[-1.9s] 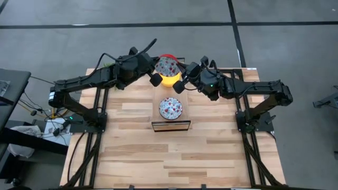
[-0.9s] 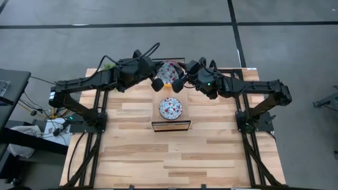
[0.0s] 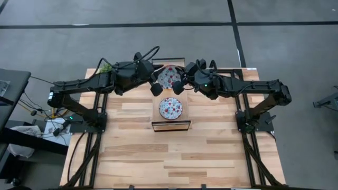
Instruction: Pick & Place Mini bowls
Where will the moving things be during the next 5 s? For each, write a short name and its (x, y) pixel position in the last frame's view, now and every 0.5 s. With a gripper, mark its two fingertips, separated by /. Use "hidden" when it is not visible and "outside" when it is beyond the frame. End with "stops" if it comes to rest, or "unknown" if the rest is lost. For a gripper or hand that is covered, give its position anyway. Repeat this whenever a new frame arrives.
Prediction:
red mini bowl with floral interior: (170, 77) (171, 85) (172, 94) (172, 102) (170, 106) stops
robot's left gripper: (163, 65)/(164, 66) (155, 59)/(158, 64) (143, 71)/(146, 75) (139, 81)/(142, 85) (135, 83)/(138, 87) stops
robot's right gripper: (176, 67)/(176, 67) (176, 75)/(176, 75) (177, 89)/(177, 89) (175, 97)/(175, 96) (172, 102)/(172, 102) stops

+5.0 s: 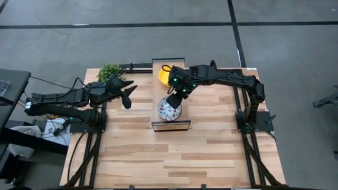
robot's right gripper: (171, 103)/(174, 100) (173, 104)/(176, 100) (173, 104)/(176, 100) (175, 103)/(178, 100) (174, 101)/(176, 98) (177, 105)/(177, 102) (173, 104)/(174, 101) (163, 113)/(163, 110) (161, 116)/(161, 113) stops

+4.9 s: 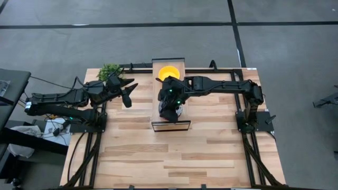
robot's right gripper: (160, 117)/(160, 113) (160, 118)/(160, 114) (163, 114)/(164, 111) (174, 113)/(174, 109) (179, 112)/(179, 108) (177, 112)/(177, 108) (163, 112)/(163, 108) (158, 115)/(158, 111) (159, 113)/(159, 109) (160, 112)/(159, 109) (184, 98)/(185, 93)

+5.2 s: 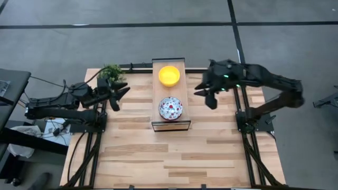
robot's left gripper: (129, 83)/(130, 87) (129, 92)/(130, 96) (133, 100)/(134, 103) (129, 102)/(129, 107) (132, 109)/(131, 113) stops
robot's right gripper: (193, 94)/(193, 90) (205, 102)/(205, 99) (205, 109)/(205, 106) (211, 109)/(210, 106) (213, 113)/(212, 110) stops

